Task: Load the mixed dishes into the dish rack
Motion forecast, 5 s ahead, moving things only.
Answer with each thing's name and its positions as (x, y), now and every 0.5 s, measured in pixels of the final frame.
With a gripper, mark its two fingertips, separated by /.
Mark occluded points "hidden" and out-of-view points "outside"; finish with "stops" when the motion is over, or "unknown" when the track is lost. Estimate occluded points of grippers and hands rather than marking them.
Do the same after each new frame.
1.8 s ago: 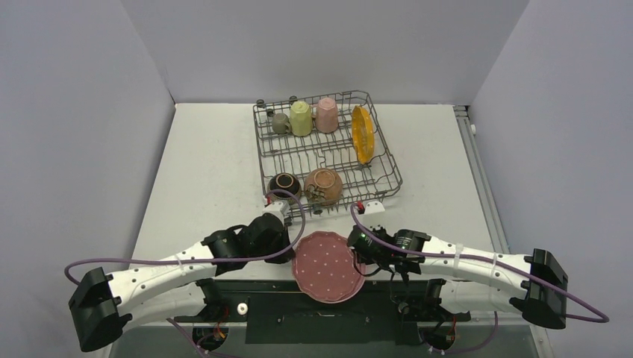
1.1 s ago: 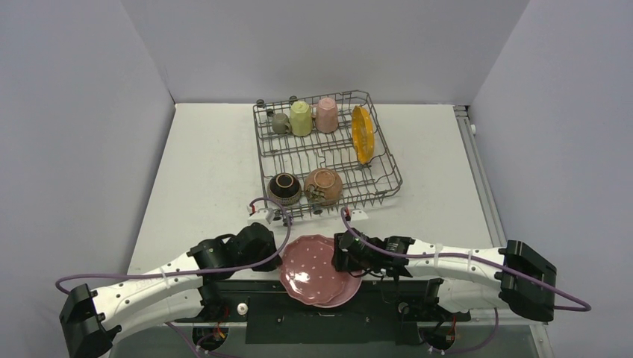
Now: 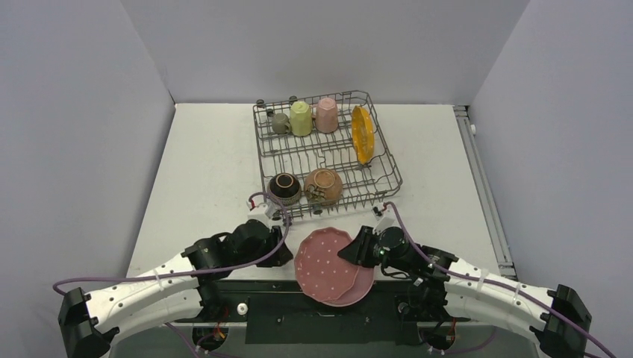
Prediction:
pink polka-dot plate: (326, 265) (343, 186) (339, 143) (339, 136) (345, 137) stops
robot's left gripper: (282, 255)/(291, 255) (267, 231)/(289, 234) (264, 230)/(290, 239) (265, 231)/(290, 241) (265, 228)/(289, 237) (264, 227)/(288, 234) (265, 227)/(289, 235) (271, 232)/(295, 239) (291, 260)/(308, 264) (296, 272)/(310, 273) (298, 271)/(311, 272)
robot's right gripper: (339, 253)/(342, 253) (359, 173)/(363, 174) (350, 122)/(355, 122) (339, 122)/(343, 121) (351, 119)/(355, 118) (346, 127)/(350, 126) (347, 126)/(355, 124) (344, 122)/(362, 120) (361, 186)/(374, 186) (374, 246)/(382, 246) (369, 258)/(374, 258)

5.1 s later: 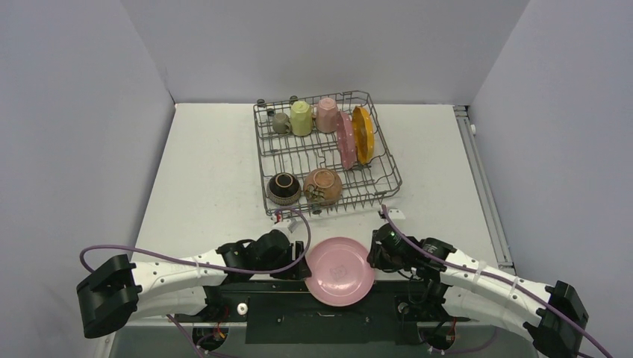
plain pink plate: (339, 271) (338, 267) (336, 257) (335, 257) (333, 256) (331, 247) (331, 205) hidden (318, 129) (318, 131) (318, 135)
robot's left gripper: (297, 272)/(310, 274) (294, 272)/(308, 273) (296, 260)/(313, 262) (300, 261)/(310, 262) (303, 259)/(303, 259) (300, 258)/(300, 258) (274, 230)/(296, 231) (260, 225)/(285, 232) (261, 228)/(285, 237) (258, 225)/(282, 234) (255, 223)/(279, 230)
robot's right gripper: (368, 259)/(371, 259) (371, 257)/(371, 257) (367, 246)/(367, 246) (366, 245)/(366, 245) (364, 245)/(367, 245) (355, 250)/(356, 250) (360, 187)/(361, 187) (333, 126)/(334, 126) (327, 125)/(327, 125) (330, 123)/(331, 123) (327, 132)/(328, 132)

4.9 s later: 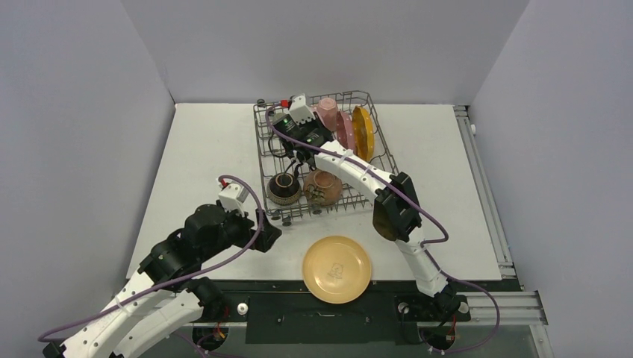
pale yellow plate: (336, 269) (336, 269) (336, 269) (336, 269) (336, 269) (337, 269) (339, 267) (339, 252) (347, 222) (356, 209) (363, 204)
robot's left gripper: (255, 223)/(280, 230) (254, 222)/(279, 228) (254, 220)/(278, 226) (259, 223)/(283, 229) (281, 261)/(304, 263) (306, 266)/(317, 266) (309, 263)/(309, 263) (302, 261)/(305, 261) (260, 203)/(286, 200) (257, 200)/(283, 196) (268, 200)/(291, 195)
robot's right gripper: (327, 132)/(328, 131) (322, 139)/(327, 138) (318, 144)/(331, 142) (319, 160)/(338, 157) (359, 233)/(375, 231) (366, 249)/(380, 248) (362, 253)/(375, 253) (354, 258)/(355, 258) (369, 220)/(371, 220) (381, 204)/(383, 204) (386, 201)/(388, 201)

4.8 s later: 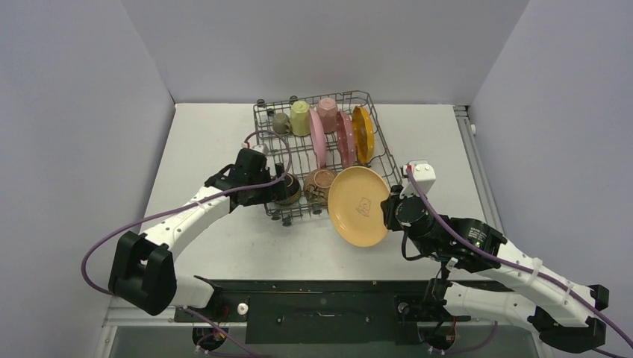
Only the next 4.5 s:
pale yellow plate: (360, 206) (368, 201) (373, 194) (340, 174) (310, 157) hidden hidden hidden hidden (288, 159)
orange scalloped plate: (363, 135) (359, 127) (355, 122) stops
small grey cup: (280, 123) (273, 132) (267, 140) stops
light green mug: (301, 118) (293, 124) (287, 129) (287, 129) (287, 129) (287, 129) (287, 129) hidden hidden hidden
pink mug: (326, 115) (316, 114) (308, 114) stops
black patterned bowl: (284, 189) (298, 194) (310, 199) stops
brown floral bowl: (322, 187) (333, 185) (342, 183) stops
robot's left gripper: (264, 200)/(288, 196) (281, 208)/(304, 205) (301, 212)/(324, 212) (289, 210)/(315, 211) (261, 216)/(286, 221) (261, 227)/(283, 235) (261, 226)/(282, 235) stops
robot's right gripper: (383, 203)/(385, 203) (397, 198)/(398, 198) (397, 191)/(399, 191) (360, 162)/(362, 161) (319, 144)/(320, 143) (304, 142)/(305, 141) (299, 144)/(300, 143) (299, 144)/(300, 144) (295, 150)/(304, 145) (293, 144)/(307, 138)

